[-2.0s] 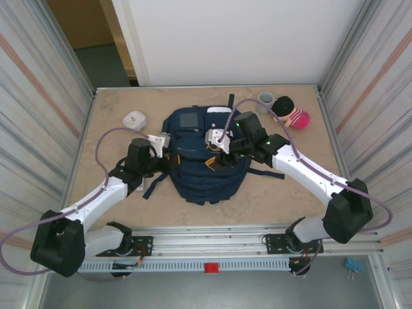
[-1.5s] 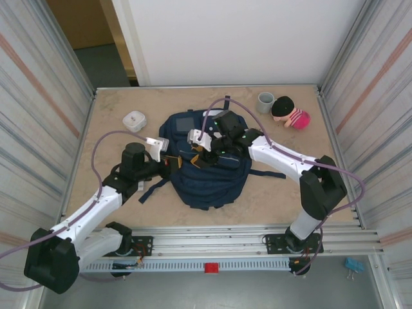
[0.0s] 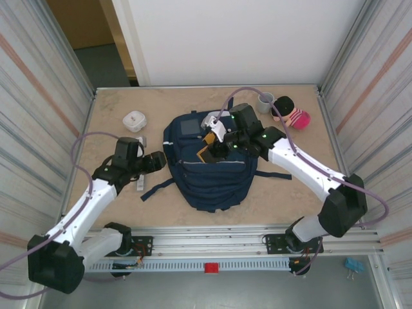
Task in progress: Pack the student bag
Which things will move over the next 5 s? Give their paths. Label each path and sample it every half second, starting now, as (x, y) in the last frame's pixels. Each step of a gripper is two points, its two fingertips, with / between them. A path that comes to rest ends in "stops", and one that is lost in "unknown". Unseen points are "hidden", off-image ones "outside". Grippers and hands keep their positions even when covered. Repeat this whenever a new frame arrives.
clear plastic pencil case: (140, 176) (140, 176) (140, 176) (140, 176) (140, 176) (140, 176) (143, 174) (148, 170) (156, 164) (162, 157) (166, 153)
robot's left gripper: (147, 163)/(162, 158) (142, 178)/(160, 173) (130, 184)/(147, 175) (133, 186)/(149, 178) (133, 186)/(147, 180) (134, 186)/(146, 182) (137, 184)/(146, 180) (145, 180)/(154, 177) (149, 172)/(157, 169) (161, 163)/(169, 160) (162, 161)/(169, 157)
robot's right gripper: (199, 153)/(205, 142) (191, 160)/(199, 155) (179, 162)/(187, 157) (176, 164)/(184, 159) (179, 167)/(188, 162) (180, 161)/(191, 159) (183, 164)/(195, 161) (188, 160)/(200, 157) (193, 169)/(206, 166) (185, 174)/(197, 170) (186, 177)/(199, 170)

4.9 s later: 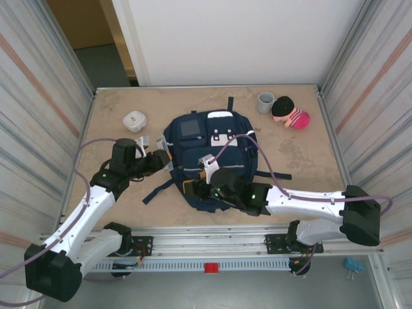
clear plastic pencil case: (165, 153) (169, 150) (171, 152) (174, 153) (188, 154) (245, 154) (249, 164) (242, 170) (216, 173) (210, 170) (215, 168)
robot's left gripper: (163, 161)/(169, 157) (168, 157)/(173, 152) (171, 162)/(174, 156) (172, 160)/(175, 153) (172, 157)/(180, 145) (199, 163)/(211, 174) (207, 161)/(214, 175) (209, 153)/(210, 154) (212, 146)/(213, 146) stops
robot's right gripper: (187, 180)/(199, 174) (177, 170)/(189, 163) (171, 162)/(178, 159) (171, 161)/(177, 159) (189, 163)/(192, 161) (248, 168)/(251, 168) (254, 180)/(257, 180) (247, 182)/(250, 182) (221, 178)/(224, 179) (212, 169)/(221, 172) (216, 177)/(224, 177)

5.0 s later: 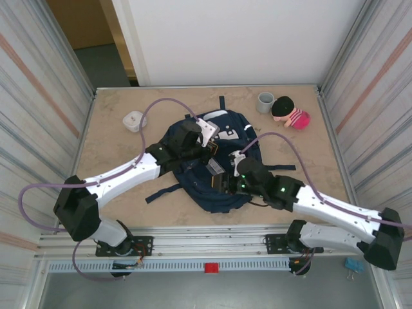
clear plastic pencil case: (215, 168) (216, 166) (216, 162) (214, 159) (212, 155) hidden hidden hidden hidden hidden hidden
robot's left gripper: (214, 145)/(215, 145) (214, 145)/(215, 145) (214, 144)/(214, 145) (214, 144)/(215, 145) (214, 144)/(215, 145) (214, 151)/(215, 152) (222, 175)/(226, 183) (195, 151)/(206, 164) (176, 172)/(181, 188) (183, 173)/(186, 186) (187, 176)/(187, 178)
robot's right gripper: (215, 178)/(223, 177) (218, 169)/(223, 170) (217, 170)/(224, 170) (220, 166)/(226, 167) (223, 154)/(227, 155) (234, 152)/(242, 153) (240, 160)/(251, 159) (231, 163)/(243, 156) (226, 158)/(237, 155) (225, 159)/(236, 158) (229, 162)/(241, 162)

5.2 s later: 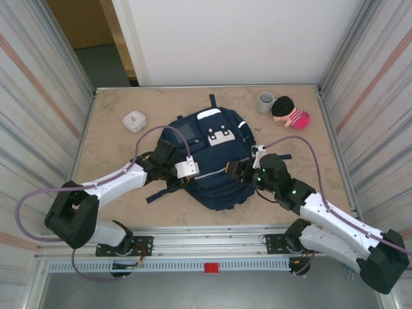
navy blue backpack: (210, 156) (210, 156) (210, 156) (210, 156) (210, 156) (210, 156) (210, 156) (210, 157) (213, 160) (215, 161) (216, 162)
robot's left gripper: (188, 178)/(188, 179) (190, 178)/(190, 178) (190, 176)/(190, 177) (191, 176)/(191, 176) (200, 184)/(200, 184) (204, 187)/(204, 187) (209, 187)/(209, 187) (204, 179)/(214, 190) (202, 169)/(204, 190) (205, 169)/(203, 187) (212, 180)/(212, 182)
robot's right gripper: (229, 164)/(241, 166) (223, 170)/(234, 177) (222, 169)/(233, 179) (223, 169)/(226, 173) (220, 167)/(222, 169) (217, 165)/(218, 166) (214, 164)/(215, 165) (218, 161)/(219, 162) (224, 165)/(225, 165) (227, 167)/(228, 167) (229, 168)/(237, 170)

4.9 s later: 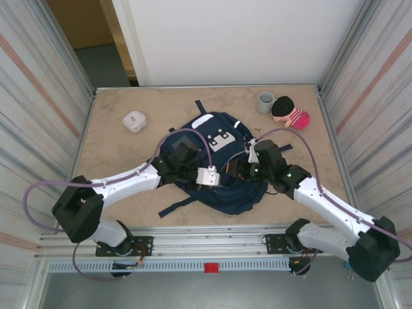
navy blue backpack: (216, 162) (216, 162) (216, 162) (215, 162) (215, 161) (208, 165) (203, 166) (201, 164) (200, 163) (200, 163) (195, 164)
robot's left gripper: (213, 180)/(212, 183) (213, 179)/(212, 181) (213, 180)/(213, 181) (213, 177)/(213, 179) (209, 172)/(209, 176) (175, 161)/(189, 168) (167, 160)/(182, 157) (156, 161)/(168, 154) (170, 183)/(176, 175) (173, 177)/(174, 176) (164, 174)/(164, 174)
robot's right gripper: (229, 167)/(233, 169) (225, 182)/(234, 180) (223, 184)/(232, 180) (226, 180)/(228, 180) (243, 174)/(244, 174) (226, 185)/(227, 185) (190, 180)/(191, 180) (184, 179)/(185, 179) (182, 180)/(182, 180) (183, 182)/(184, 182) (215, 181)/(216, 181)

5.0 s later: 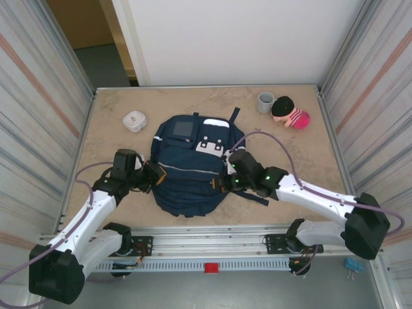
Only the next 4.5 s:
robot's left gripper: (164, 174)/(164, 174) (158, 173)/(162, 168) (172, 158)/(186, 158) (199, 163)/(203, 182) (205, 168)/(205, 181) (204, 175)/(204, 176) (205, 175)/(205, 176) (204, 172)/(204, 173) (206, 173)/(206, 174) (210, 175)/(210, 175)
robot's right gripper: (216, 181)/(217, 181) (219, 180)/(220, 180) (218, 178)/(218, 178) (217, 177)/(217, 177) (216, 177)/(217, 177) (215, 176)/(220, 176) (214, 178)/(219, 177) (223, 170)/(224, 170) (228, 165)/(228, 165) (228, 164)/(230, 164)

